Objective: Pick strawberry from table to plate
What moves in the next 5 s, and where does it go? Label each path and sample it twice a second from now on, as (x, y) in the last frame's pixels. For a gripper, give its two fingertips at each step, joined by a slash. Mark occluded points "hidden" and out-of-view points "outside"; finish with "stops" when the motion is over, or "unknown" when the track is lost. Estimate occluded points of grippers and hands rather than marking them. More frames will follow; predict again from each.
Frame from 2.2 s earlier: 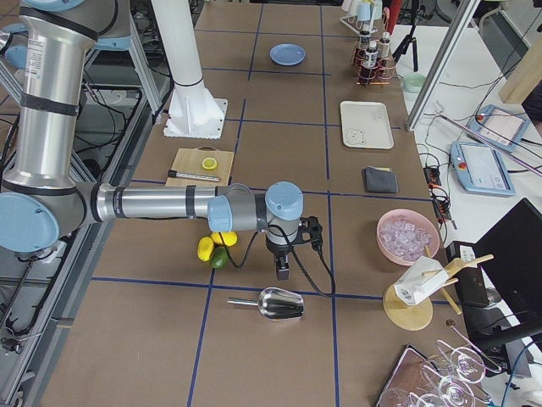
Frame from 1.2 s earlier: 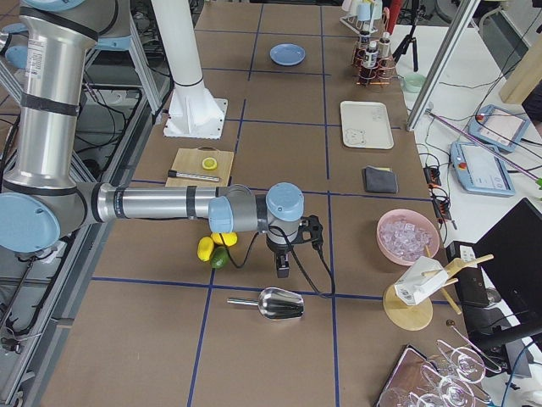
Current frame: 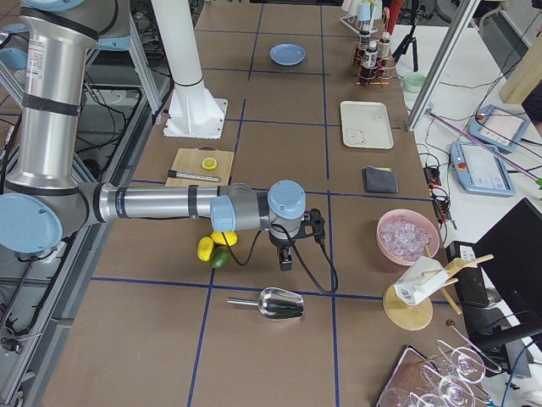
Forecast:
blue plate: (287, 54) (287, 54) (287, 54) (287, 54) (287, 54) (287, 55) (287, 55) (287, 58) (287, 81) (286, 104) (286, 116)
robot's left gripper: outside (303, 3)/(298, 7) (299, 21)/(295, 25) (295, 34)/(290, 38) (291, 42)/(287, 45) (290, 45)/(287, 48) (290, 47)/(288, 49) (291, 48)/(291, 48) (299, 59)/(299, 59) (285, 95)/(285, 95) (283, 107)/(283, 108)

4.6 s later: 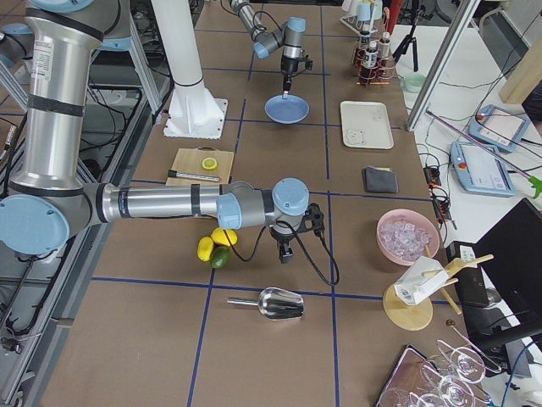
blue plate: (286, 109) (286, 118) stops
robot's left gripper: (284, 99)/(284, 99) (283, 108)/(283, 108) (283, 109)/(283, 110) (286, 104)/(287, 108) (289, 100)/(290, 105) (289, 99)/(290, 104) (289, 99)/(290, 104) (289, 99)/(291, 104) (289, 98)/(291, 103) (289, 98)/(290, 102) (294, 86)/(296, 90)
robot's right gripper: (277, 229)/(282, 256) (280, 227)/(286, 254) (280, 227)/(286, 253) (281, 220)/(287, 246) (285, 203)/(286, 226) (279, 202)/(279, 223) (275, 205)/(274, 226) (274, 212)/(273, 231) (275, 216)/(274, 228) (277, 214)/(277, 221) (280, 189)/(280, 197)

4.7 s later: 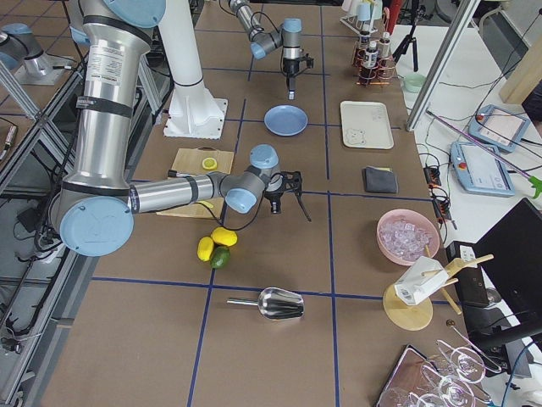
robot's left gripper: (290, 95)/(291, 100) (303, 75)/(305, 78) (312, 60)/(311, 65) (320, 40)/(317, 46) (323, 27)/(320, 33) stops
robot's right gripper: (278, 205)/(278, 212) (284, 169)/(283, 176) (289, 128)/(288, 134) (286, 112)/(284, 117) (282, 112)/(280, 117) (287, 115)/(285, 120) (289, 119)/(287, 124) (288, 121)/(287, 125) (288, 121)/(286, 126) (289, 118)/(285, 127) (293, 108)/(288, 121)

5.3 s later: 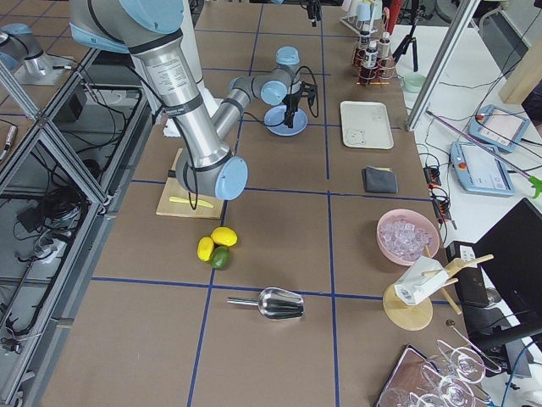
robot's left gripper: (319, 22)/(315, 27) (320, 11)/(314, 18) outside outside outside outside outside outside outside stops
robot's right gripper: (295, 113)/(290, 128) (295, 144)/(294, 162) (297, 187)/(299, 210) (287, 224)/(288, 252) (282, 232)/(282, 262) (283, 236)/(282, 266) (285, 233)/(285, 262) (288, 233)/(288, 262) (286, 234)/(286, 263) (284, 235)/(287, 263) (278, 237)/(283, 264)

